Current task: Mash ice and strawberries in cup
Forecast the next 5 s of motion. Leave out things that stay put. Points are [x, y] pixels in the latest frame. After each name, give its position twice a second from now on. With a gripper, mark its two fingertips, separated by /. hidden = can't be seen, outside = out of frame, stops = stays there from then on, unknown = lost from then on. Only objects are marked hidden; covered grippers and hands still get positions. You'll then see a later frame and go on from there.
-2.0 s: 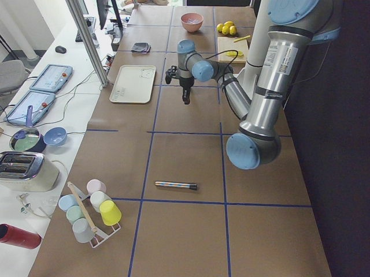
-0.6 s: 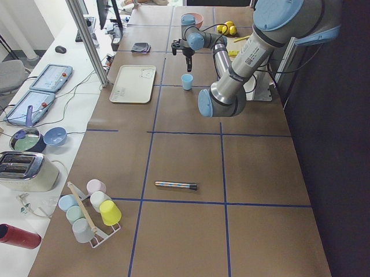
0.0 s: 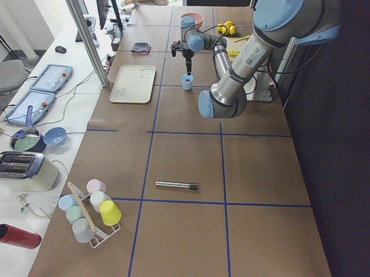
steel muddler with black tip: [176, 185] [176, 185] [176, 185] [176, 185] [176, 185] [176, 185] [176, 185] [176, 185] [176, 184] [166, 170] [149, 147]
robot's left gripper: [189, 75]/[189, 66] [181, 89]/[183, 79] [166, 122]/[171, 110] [167, 153]/[173, 139] [164, 179]/[171, 165] [166, 189]/[171, 174] [166, 191]/[169, 177] [166, 190]/[169, 177] [167, 186]/[168, 182] [162, 177]/[163, 173] [140, 145]/[144, 141]

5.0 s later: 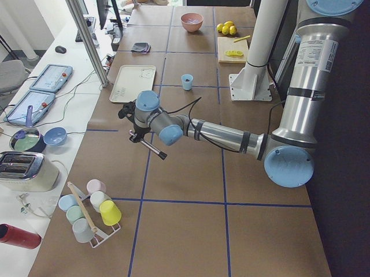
steel muddler with black tip: [148, 145] [139, 111] hidden hidden hidden [184, 67] [182, 65] [179, 62] [176, 59] [175, 60] [175, 67]
robot's left gripper: [139, 141]/[142, 137] [132, 97]/[136, 95] [148, 69]/[153, 68] [165, 51]/[170, 50] [179, 47]/[183, 46] [182, 55]/[186, 54] [183, 61]/[187, 60] [185, 62]/[188, 61] [174, 53]/[178, 52] [168, 48]/[172, 46] [170, 60]/[173, 59]

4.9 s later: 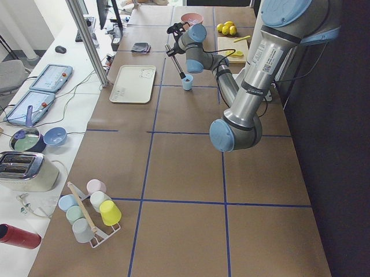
steel muddler with black tip: [175, 61] [174, 93] [172, 124] [172, 149] [175, 168] [177, 182] stops
robot's left gripper: [170, 55]/[173, 53] [168, 84]/[170, 81] [161, 123]/[162, 120] [164, 152]/[165, 149] [166, 173]/[167, 169] [168, 185]/[169, 180] [167, 188]/[169, 177] [160, 191]/[164, 174] [155, 194]/[160, 175] [154, 193]/[158, 173] [156, 197]/[161, 176]

